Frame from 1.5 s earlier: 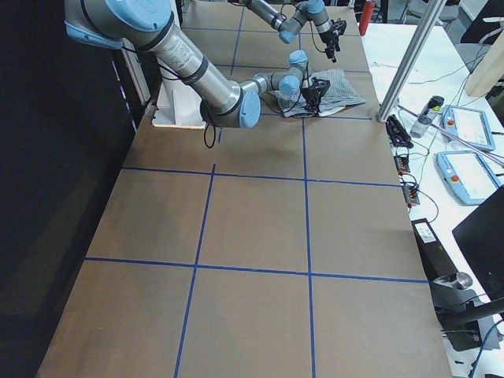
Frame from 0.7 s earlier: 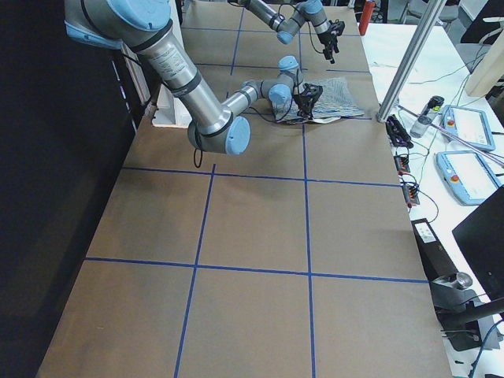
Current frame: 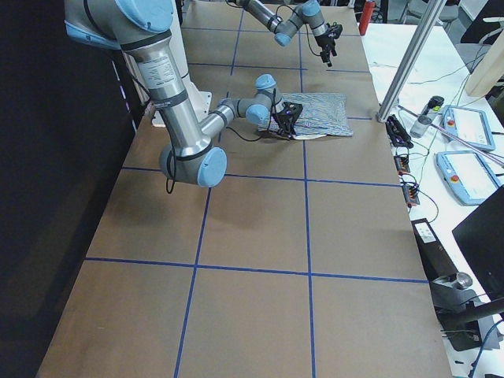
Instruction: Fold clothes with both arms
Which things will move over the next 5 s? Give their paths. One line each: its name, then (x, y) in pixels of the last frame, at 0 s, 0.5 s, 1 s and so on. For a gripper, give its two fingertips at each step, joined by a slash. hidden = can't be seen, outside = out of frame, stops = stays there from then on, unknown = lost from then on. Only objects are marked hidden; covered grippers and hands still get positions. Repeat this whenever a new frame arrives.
robot's left gripper: (335, 57)/(330, 67) (334, 58)/(330, 67) (333, 58)/(328, 68) (333, 58)/(328, 68) (333, 58)/(328, 68) (333, 59)/(328, 68) (332, 60)/(327, 69) (330, 62)/(326, 71) (326, 64)/(322, 72) (305, 72)/(303, 77) (273, 81)/(274, 83)
robot's right gripper: (294, 135)/(292, 138) (288, 120)/(284, 132) (286, 113)/(283, 124) (281, 120)/(281, 126) (277, 121)/(278, 126) (277, 125)/(277, 125) (274, 129)/(274, 129) (273, 134)/(273, 135) (283, 122)/(284, 134) (286, 107)/(283, 124) (285, 106)/(278, 122)

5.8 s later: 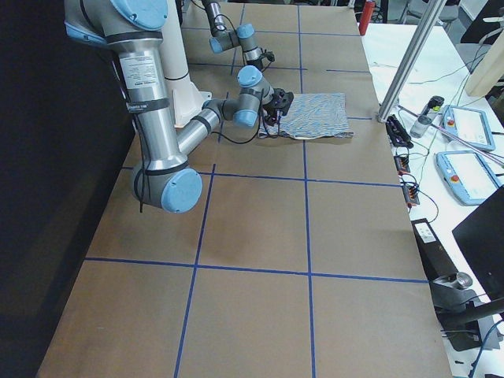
robot's right gripper: (286, 108)/(279, 124) (286, 107)/(279, 124) (286, 108)/(279, 124) (286, 108)/(279, 124) (286, 108)/(279, 124) (286, 108)/(279, 124) (286, 109)/(278, 125) (285, 110)/(276, 122) (278, 113)/(269, 123) (277, 119)/(268, 127) (271, 124)/(262, 132)

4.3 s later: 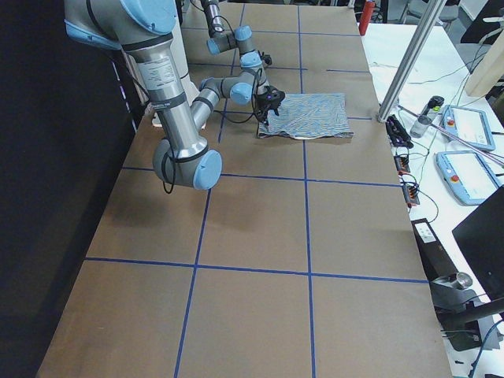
striped shirt: (306, 116) (306, 116) (306, 116) (306, 116) (306, 116) (306, 115) (305, 115) (290, 112) (275, 109) stops
robot's left gripper: (260, 97)/(260, 98) (260, 97)/(260, 98) (260, 97)/(260, 98) (260, 97)/(260, 97) (260, 97)/(260, 97) (260, 97)/(260, 97) (260, 96)/(260, 96) (254, 83)/(254, 83) (242, 57)/(242, 57) (249, 64)/(249, 64) (275, 73)/(275, 73)
robot's right gripper: (277, 116)/(268, 125) (274, 122)/(265, 131) (272, 123)/(263, 132) (273, 125)/(264, 133) (272, 128)/(266, 133) (270, 130)/(269, 131) (270, 125)/(269, 125) (264, 112)/(264, 112) (244, 95)/(243, 96) (247, 99)/(246, 99) (266, 107)/(265, 107)

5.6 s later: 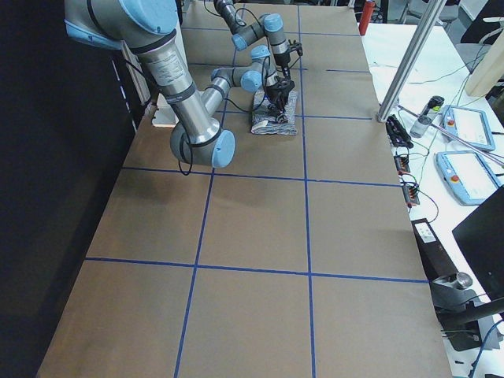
robot's left gripper: (289, 86)/(289, 86) (292, 84)/(292, 86) (295, 71)/(293, 77) (295, 68)/(292, 75) (295, 68)/(292, 75) (294, 68)/(291, 75) (289, 75)/(287, 82) (287, 85)/(285, 94) (301, 84)/(299, 95) (313, 73)/(311, 84) (309, 35)/(303, 46)
robot's right gripper: (284, 115)/(284, 116) (290, 114)/(287, 118) (291, 101)/(283, 114) (274, 104)/(269, 115) (276, 113)/(273, 123) (302, 116)/(299, 125) (325, 122)/(322, 131) (324, 120)/(322, 130) (324, 122)/(321, 132) (320, 122)/(318, 134) (317, 134)/(319, 149)

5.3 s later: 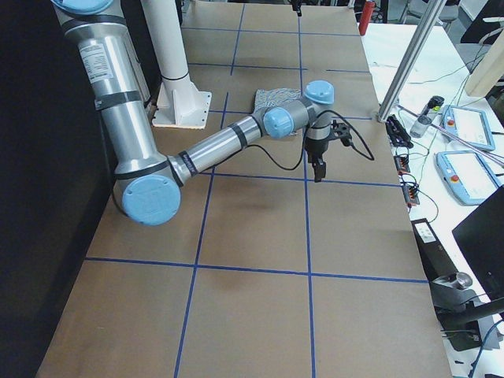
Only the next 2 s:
robot's left gripper: (308, 6)/(300, 16) outside outside outside outside
robot's right gripper: (310, 166)/(317, 184) (270, 229)/(274, 255) (252, 247)/(252, 274) stops

